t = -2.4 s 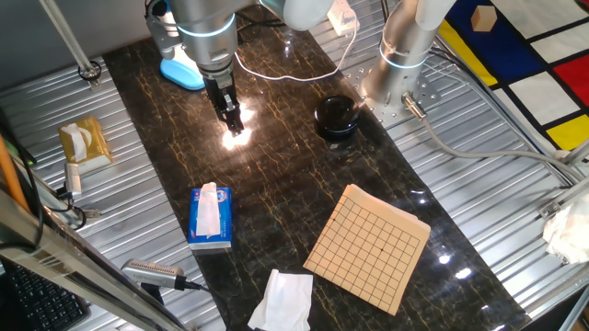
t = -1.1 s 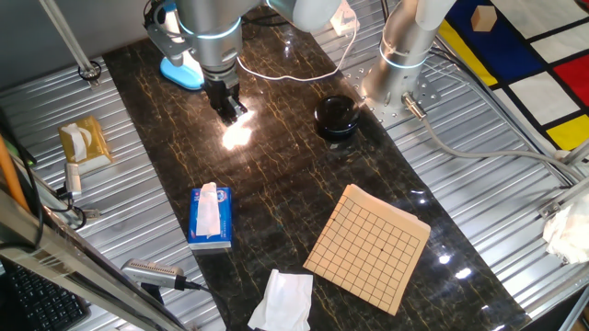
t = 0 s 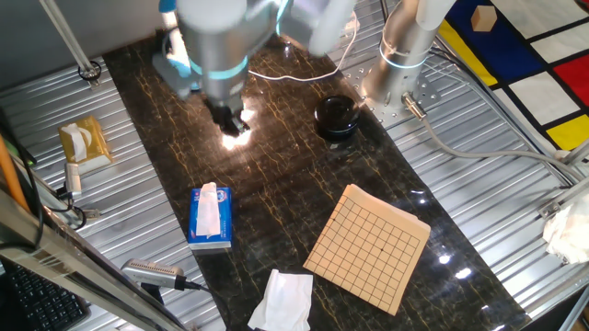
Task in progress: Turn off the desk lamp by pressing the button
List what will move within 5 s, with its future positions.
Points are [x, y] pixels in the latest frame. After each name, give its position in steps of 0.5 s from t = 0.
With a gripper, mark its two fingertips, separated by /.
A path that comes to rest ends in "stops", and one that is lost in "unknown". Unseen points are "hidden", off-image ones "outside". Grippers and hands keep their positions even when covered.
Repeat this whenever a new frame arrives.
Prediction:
gripper: [229, 135]/[229, 135] [231, 143]/[231, 143] [233, 145]/[233, 145] [233, 138]/[233, 138] [230, 104]/[230, 104] [225, 90]/[225, 90] stops

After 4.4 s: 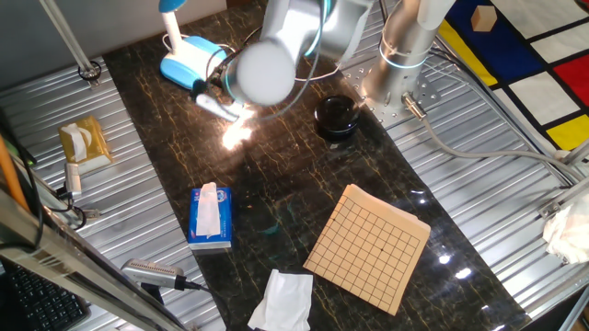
gripper: [229, 90]/[229, 90] [229, 89]/[229, 89] [229, 89]/[229, 89] [229, 91]/[229, 91] [229, 77]/[229, 77] [225, 64]/[225, 64] [215, 63]/[215, 63] [211, 63]/[211, 63] [207, 62]/[207, 62] stops

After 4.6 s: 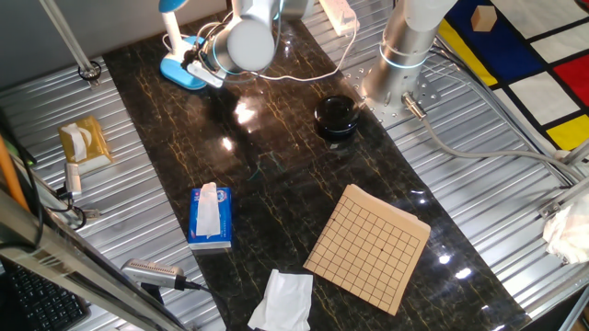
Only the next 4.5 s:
gripper: [206, 64]/[206, 64] [206, 65]/[206, 65] [207, 64]/[207, 64] [206, 63]/[206, 63] [206, 56]/[206, 56] [207, 59]/[207, 59] [220, 74]/[220, 74] [228, 85]/[228, 85] [230, 95]/[230, 95] [231, 96]/[231, 96]

